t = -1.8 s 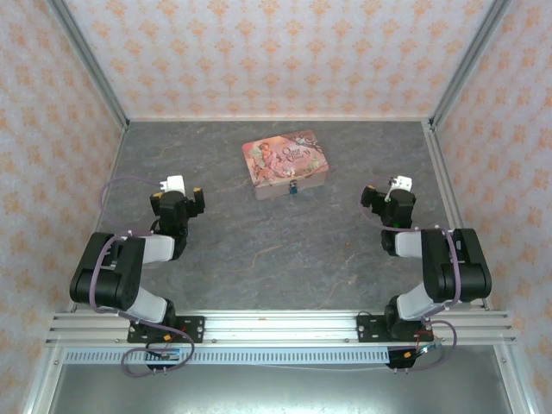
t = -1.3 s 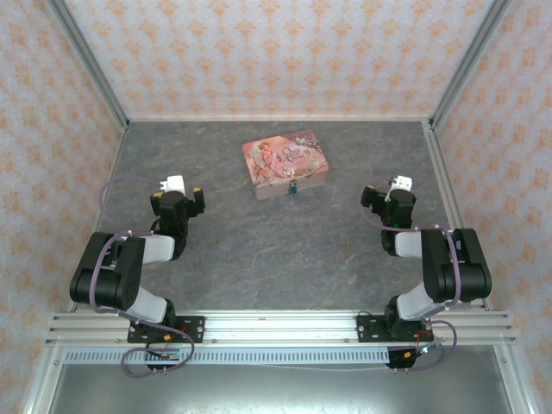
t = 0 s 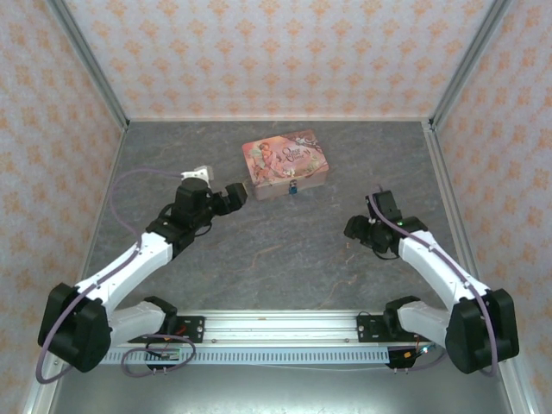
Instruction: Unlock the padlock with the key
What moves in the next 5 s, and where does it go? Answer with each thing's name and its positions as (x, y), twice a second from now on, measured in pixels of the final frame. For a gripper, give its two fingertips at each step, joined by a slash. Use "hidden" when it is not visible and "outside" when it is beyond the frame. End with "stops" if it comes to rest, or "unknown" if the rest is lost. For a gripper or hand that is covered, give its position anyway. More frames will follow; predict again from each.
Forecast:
small metal key: (348, 245) hidden hidden hidden hidden hidden (323, 196) (293, 179) (288, 181) (282, 182) (280, 184)
robot's left gripper: (215, 196)/(241, 188) (238, 199)/(263, 193) (239, 196)/(264, 190) (239, 196)/(264, 190) (237, 197)/(263, 191) (242, 191)/(266, 183) (268, 191)/(274, 167) (286, 196)/(282, 173) (286, 190)/(282, 175) (282, 190)/(279, 179) (282, 190)/(279, 179)
robot's right gripper: (351, 230)/(369, 239) (348, 249)/(359, 254) (347, 244)/(354, 247) (346, 241)/(349, 243) (347, 241)/(347, 241) (339, 224)/(339, 224) (326, 198)/(326, 199) (298, 181)/(298, 181) (283, 185)/(283, 185) stops

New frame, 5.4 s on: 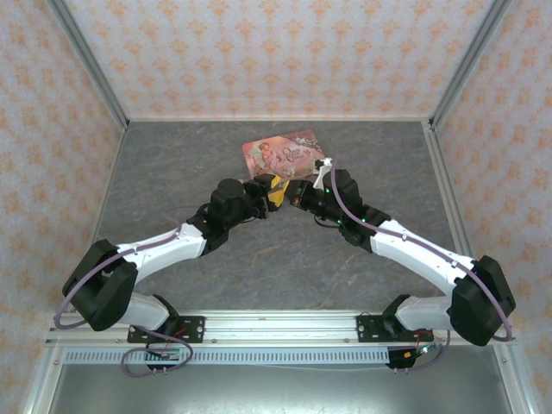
small metal key: (279, 185) (279, 185) (281, 185) (283, 185) (282, 175) (280, 161) (278, 151) (278, 154) (277, 155) (281, 163) (308, 186)
robot's left gripper: (282, 191)/(280, 179) (282, 188)/(280, 181) (281, 188)/(280, 184) (281, 187)/(280, 186) (273, 171)/(273, 171) (272, 142)/(272, 142) (275, 142)/(275, 142) (276, 142)/(276, 142) (276, 143)/(276, 143) (275, 143)/(276, 143) (236, 162)/(258, 152)
robot's right gripper: (285, 186)/(285, 186) (285, 188)/(285, 188) (287, 187)/(287, 187) (288, 188)/(288, 188) (299, 185)/(304, 188) (307, 160)/(308, 164) (284, 157)/(284, 159) (279, 157)/(279, 159) (277, 158)/(277, 159) (280, 160)/(280, 160) (309, 186)/(309, 186)

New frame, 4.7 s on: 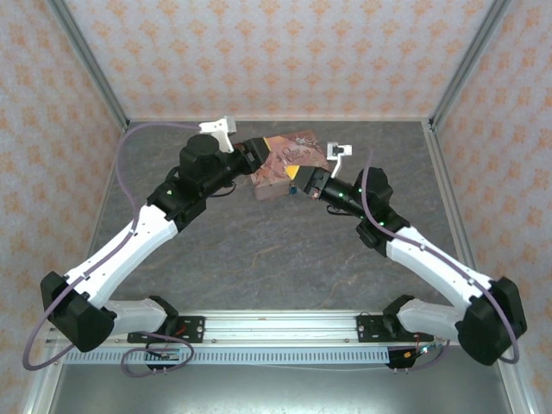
pink illustrated tin box: (285, 164) (285, 164) (285, 164) (284, 167) (287, 180) (294, 191) stops
small blue padlock: (293, 188) (293, 188) (293, 188) (291, 192) (284, 206) (280, 218) stops
small metal key: (284, 166) (324, 198) hidden hidden hidden hidden (322, 213) (310, 205) stops
robot's left gripper: (257, 144)/(267, 141) (251, 167)/(274, 159) (304, 161)/(328, 161) (308, 165)/(331, 167) (305, 188)/(328, 193) (303, 197)/(327, 202) (264, 192)/(288, 195) (253, 210)/(276, 219) (268, 218)/(285, 225) (271, 221)/(286, 227) (273, 218)/(287, 223)
robot's right gripper: (288, 169)/(289, 169) (329, 197)/(329, 197) (352, 211)/(352, 211) (353, 215)/(353, 215) (353, 217)/(353, 217) (343, 218)/(344, 219) (325, 216)/(325, 216) (310, 203)/(310, 203) stops

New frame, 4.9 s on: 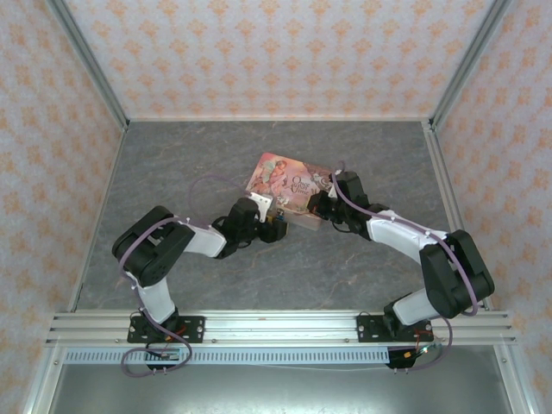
pink illustrated tin box: (290, 191) (291, 190) (293, 190) (296, 190) (298, 190) stops
small metal key: (306, 204) (307, 203) (309, 204) (312, 204) (314, 205) (314, 219) (313, 232) (308, 231) (304, 226) stops
robot's left gripper: (272, 219)/(286, 225) (275, 217)/(287, 222) (279, 217)/(289, 220) (284, 216)/(291, 218) (288, 217)/(293, 219) (292, 217)/(297, 217) (297, 217)/(301, 216) stops
robot's right gripper: (310, 203)/(310, 203) (310, 203)/(310, 203) (310, 203)/(310, 203) (311, 202)/(311, 202) (317, 206)/(317, 206) (325, 231)/(325, 231) (317, 235)/(317, 235) (312, 235)/(312, 235) (308, 229)/(308, 229) stops

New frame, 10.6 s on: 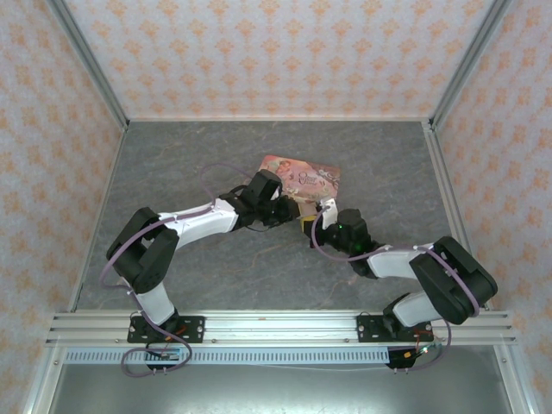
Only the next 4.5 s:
robot's left gripper: (295, 216)/(299, 214) (294, 215)/(298, 213) (296, 213)/(300, 211) (296, 220)/(300, 218) (288, 225)/(298, 219) (271, 223)/(282, 214) (275, 217)/(283, 208) (279, 218)/(284, 210) (287, 216)/(291, 209) (288, 215)/(290, 212)
robot's right gripper: (303, 220)/(303, 220) (300, 218)/(301, 217) (300, 214)/(300, 214) (301, 222)/(301, 222) (297, 223)/(297, 223) (295, 221)/(296, 221) (293, 221)/(293, 221) stops

